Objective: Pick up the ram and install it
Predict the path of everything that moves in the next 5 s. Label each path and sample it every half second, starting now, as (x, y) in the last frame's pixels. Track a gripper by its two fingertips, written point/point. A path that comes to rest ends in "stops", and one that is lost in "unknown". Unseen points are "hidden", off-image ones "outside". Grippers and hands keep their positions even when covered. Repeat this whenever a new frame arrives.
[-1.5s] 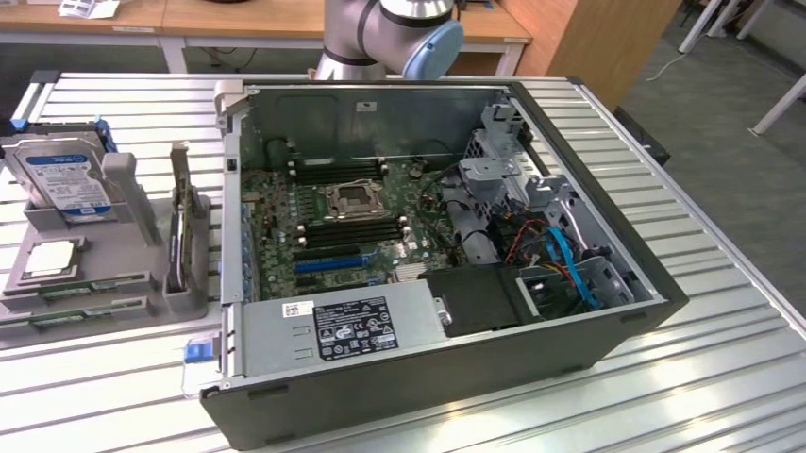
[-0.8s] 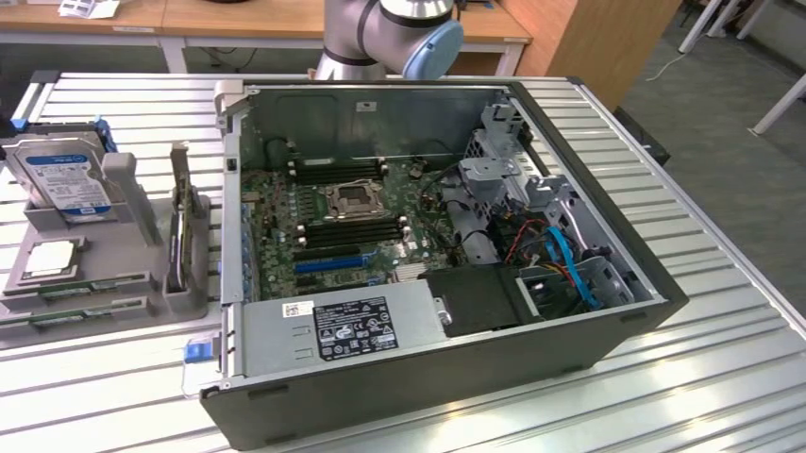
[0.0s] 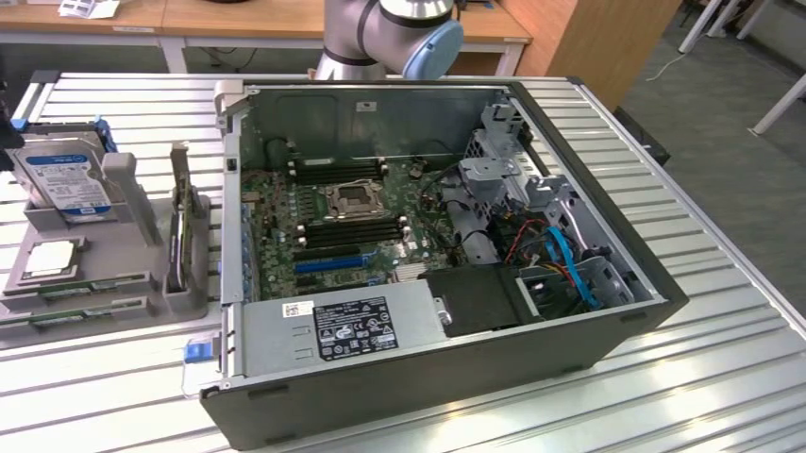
gripper: (29, 153)/(21, 172) (33, 160)/(25, 179) (37, 166)/(29, 185) (40, 171)/(33, 190) (44, 177)/(36, 195) (47, 182)/(39, 200) (49, 186)/(42, 204) (51, 189)/(44, 208) (54, 194)/(47, 212) (57, 198)/(50, 216) (59, 202)/(52, 220)

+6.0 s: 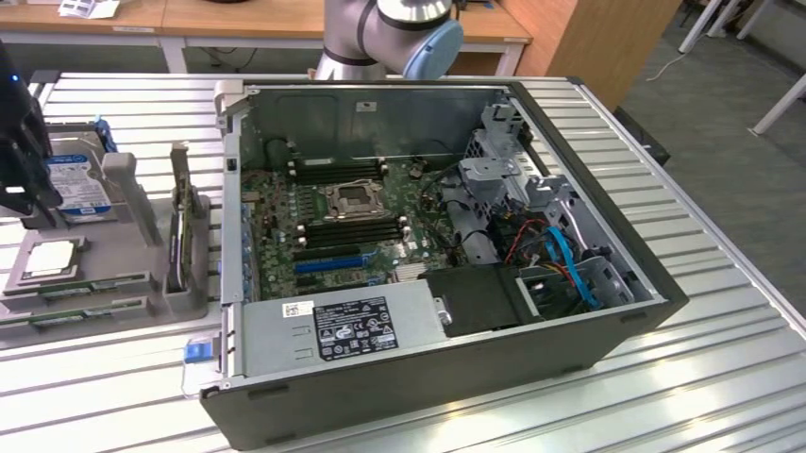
gripper: (63, 208)/(57, 227) (65, 212)/(59, 230) (67, 214)/(61, 233) (68, 217)/(62, 235) (70, 219)/(64, 238) (71, 222)/(65, 240) (73, 224)/(67, 242) (74, 226)/(68, 245) (76, 229)/(70, 248) (77, 232)/(72, 250) (80, 236)/(75, 254)

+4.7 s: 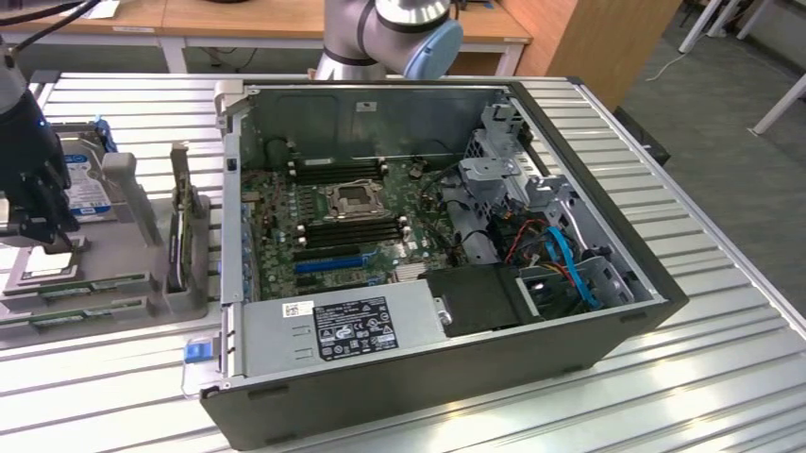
gripper: (78, 233)/(73, 252) (80, 237)/(75, 255) (80, 238)/(75, 256) (79, 243)/(73, 262) (77, 248)/(72, 267) (76, 253)/(70, 272) (74, 258)/(69, 277) (72, 264)/(67, 284) (70, 270)/(65, 291) (69, 275)/(63, 296) (69, 277)/(62, 298)

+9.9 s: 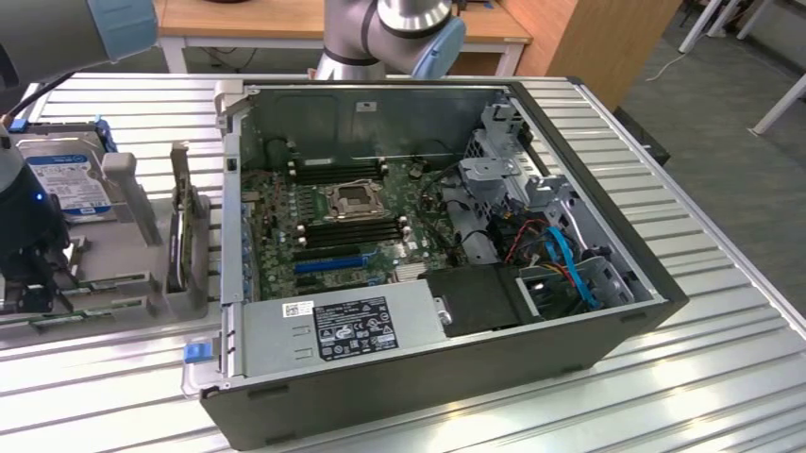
gripper: (76, 290)/(71, 311) (78, 293)/(73, 313) (80, 295)/(75, 316) (82, 298)/(77, 319) (82, 299)/(77, 319) (84, 298)/(79, 319) (91, 298)/(86, 318) (97, 297)/(92, 317) stops

